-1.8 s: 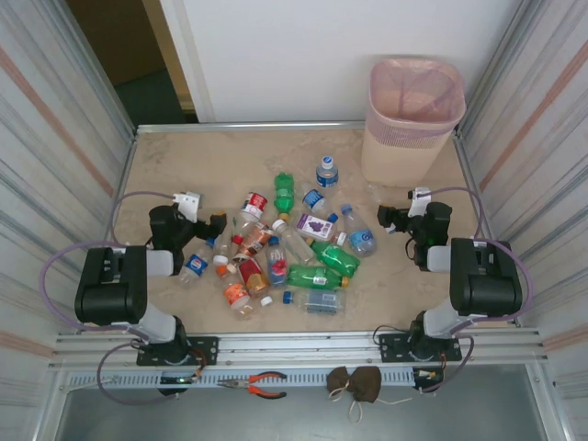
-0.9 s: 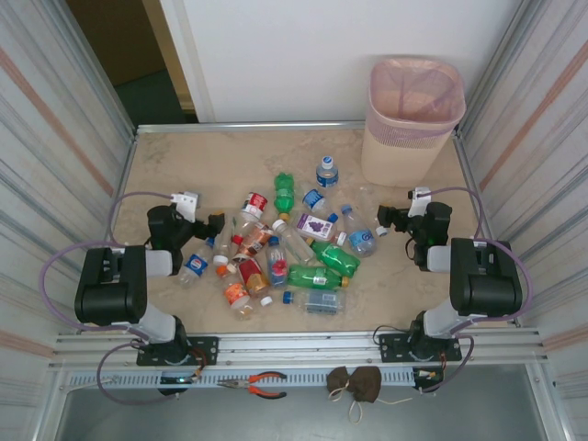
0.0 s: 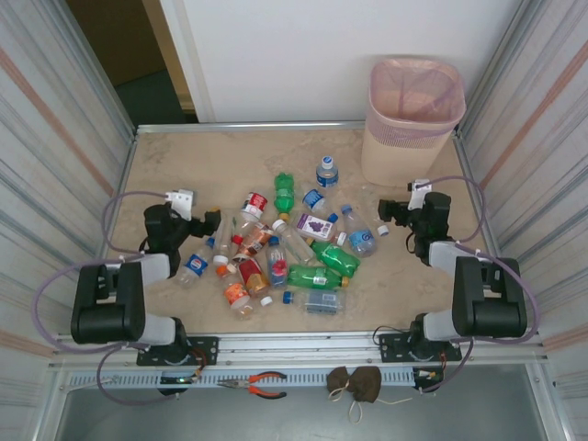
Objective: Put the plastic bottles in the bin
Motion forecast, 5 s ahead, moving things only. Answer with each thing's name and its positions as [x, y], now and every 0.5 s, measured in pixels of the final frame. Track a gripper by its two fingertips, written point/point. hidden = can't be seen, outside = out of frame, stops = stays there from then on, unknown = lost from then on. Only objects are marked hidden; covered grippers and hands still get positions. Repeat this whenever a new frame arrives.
clear unlabelled bottle with white cap: [372, 208] [373, 207] [372, 208] [372, 208] [372, 208] [375, 197] [394, 147] [416, 84] [412, 86] [396, 106] hidden
robot's left gripper: [188, 202]/[217, 209] [170, 194]/[203, 194] [162, 176]/[194, 174] [170, 195]/[197, 193] [169, 192]/[197, 191] [169, 191]/[196, 189] [169, 190]/[195, 188] [170, 191]/[195, 188] stops
robot's right gripper: [384, 200]/[414, 199] [374, 193]/[402, 192] [360, 200]/[385, 197] [359, 205]/[380, 201] [360, 207]/[378, 204] [366, 197]/[384, 194] [374, 145]/[394, 143] [409, 68]/[427, 72] [402, 69]/[416, 75] [385, 96]/[400, 101] [375, 119]/[390, 122]

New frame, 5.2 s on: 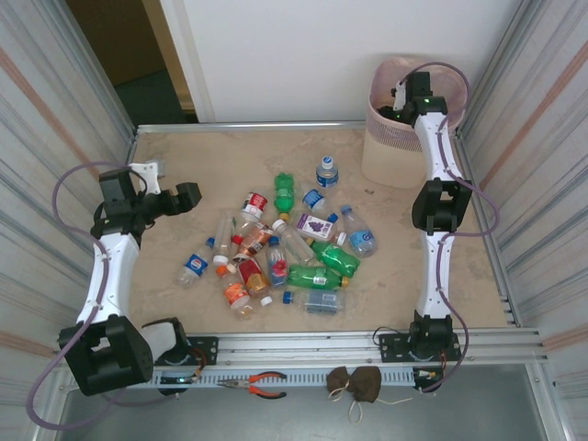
clear bottle with blue label and blue cap: [196, 264] [196, 264] [196, 264] [196, 264] [196, 264] [195, 264] [194, 263] [194, 261] [192, 223] [230, 190] [259, 195]
robot's left gripper: [174, 192]/[199, 189] [178, 193]/[202, 190] [184, 202]/[210, 201] [192, 226]/[215, 234] [190, 242]/[210, 254] [189, 257]/[211, 272] [194, 258]/[209, 267] [192, 257]/[205, 264] [193, 211]/[207, 220] [239, 182]/[247, 196] [291, 198]/[291, 216]
robot's right gripper: [374, 125]/[390, 129] [376, 130]/[393, 135] [371, 130]/[392, 136] [381, 111]/[404, 116] [392, 101]/[418, 106] [393, 104]/[419, 109] [393, 104]/[418, 109] [391, 101]/[418, 106] [373, 113]/[401, 115] [313, 141]/[332, 129] [282, 187]/[287, 156]

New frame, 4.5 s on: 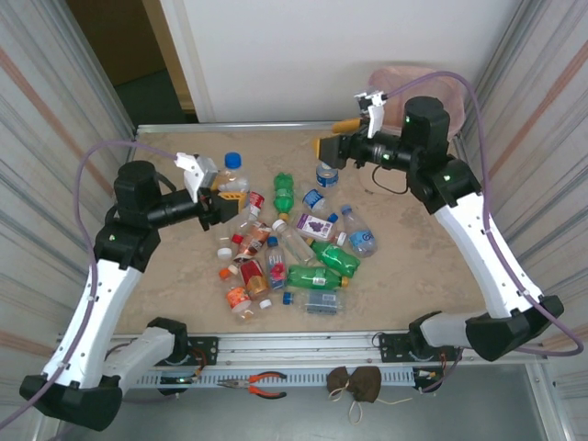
clear bottle with blue label and blue cap: [230, 190] [259, 195] [288, 200] [289, 200] [333, 149] [380, 116] [408, 96] hidden hidden hidden hidden
green bottle with yellow cap: [284, 195] [284, 195] [284, 195] [284, 195] [284, 195] [283, 195] [282, 195] [282, 195] [281, 195] [275, 195] [271, 196]
robot's left gripper: [238, 182]/[246, 196] [290, 198]/[291, 216] [296, 199]/[296, 219] [297, 195]/[296, 223] [268, 172]/[282, 202] [248, 174]/[267, 194] [246, 180]/[266, 197] [246, 186]/[267, 202] [249, 193]/[269, 207] [249, 195]/[269, 207] [235, 195]/[257, 202]
robot's right gripper: [314, 141]/[333, 128] [283, 187]/[287, 155] [282, 189]/[284, 172] [283, 186]/[284, 174] [331, 117]/[338, 110] [406, 50]/[416, 49] [406, 86]/[415, 86] [395, 128]/[403, 129] [392, 140]/[400, 141] [393, 133]/[408, 134] [410, 99]/[428, 100]

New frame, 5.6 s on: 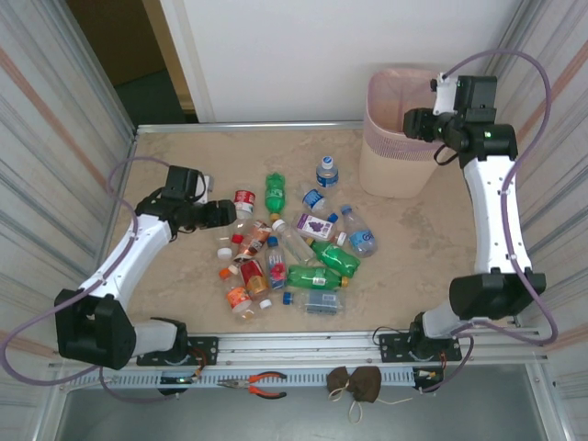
square clear bottle with green lime label: [221, 230] [221, 230] [220, 231] [220, 227] [223, 207] [252, 165] [264, 168] [276, 170] [300, 155] [330, 128] [395, 86]
robot's left gripper: [209, 218]/[233, 215] [210, 236]/[231, 233] [216, 240]/[231, 239] [214, 241]/[227, 240] [219, 218]/[231, 217] [250, 179]/[256, 184] [276, 184]/[275, 195] [280, 183]/[279, 196] [282, 181]/[280, 199] [260, 173]/[268, 197] [250, 181]/[264, 199]
robot's right gripper: [410, 120]/[430, 120] [408, 142]/[428, 143] [409, 144]/[429, 145] [408, 144]/[428, 144] [373, 151]/[392, 148] [333, 147]/[347, 138] [300, 143]/[305, 128] [289, 152]/[290, 138] [288, 152]/[289, 142] [327, 118]/[333, 112] [404, 61]/[418, 60]

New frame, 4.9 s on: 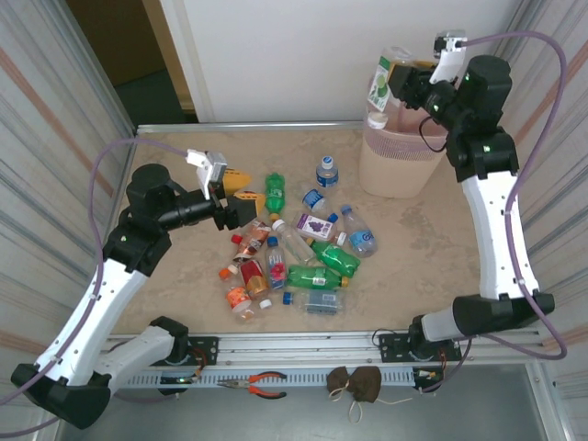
square clear bottle with green lime label: [387, 85] [428, 89] [423, 116] hidden hidden hidden hidden hidden hidden hidden hidden
clear bottle with red label and red cap: [248, 213] [248, 213] [248, 213] [248, 213] [248, 213] [248, 213] [248, 213] [248, 213] [247, 213] [244, 212] [226, 209]
robot's left gripper: [251, 180]/[264, 199] [248, 183]/[262, 200] [247, 183]/[262, 201] [247, 186]/[261, 202] [246, 186]/[261, 202] [244, 186]/[259, 201] [242, 191]/[259, 201] [239, 203]/[258, 208] [232, 209]/[255, 213] [233, 205]/[255, 209] [217, 205]/[238, 208]
robot's right gripper: [395, 66]/[408, 65] [428, 69]/[442, 69] [417, 110]/[429, 110] [403, 141]/[414, 141] [399, 146]/[412, 147] [401, 142]/[420, 143] [414, 108]/[437, 110] [415, 112]/[439, 113] [414, 137]/[439, 139] [415, 139]/[440, 141] [408, 140]/[433, 141]

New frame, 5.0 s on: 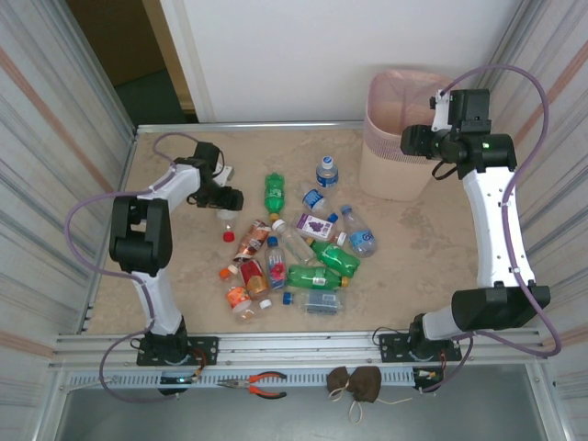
clear bottle with red label and red cap: [226, 209] [225, 213] [231, 213] [231, 213] [237, 182] [278, 170] [293, 170] [297, 170] [317, 155] [385, 107] [419, 88]
robot's left gripper: [217, 205]/[238, 207] [214, 226]/[236, 227] [216, 240]/[233, 241] [222, 240]/[231, 240] [232, 216]/[240, 217] [274, 203]/[279, 208] [288, 206]/[292, 212] [288, 205]/[293, 211] [277, 192]/[290, 208] [268, 192]/[283, 208] [261, 191]/[277, 207]
robot's right gripper: [408, 140]/[433, 141] [401, 147]/[426, 148] [398, 148]/[422, 148] [395, 148]/[420, 148] [374, 147]/[396, 148] [319, 139]/[337, 139] [294, 142]/[310, 142] [291, 144]/[302, 145] [308, 131]/[319, 133] [397, 70]/[411, 76] [422, 62]/[440, 66]

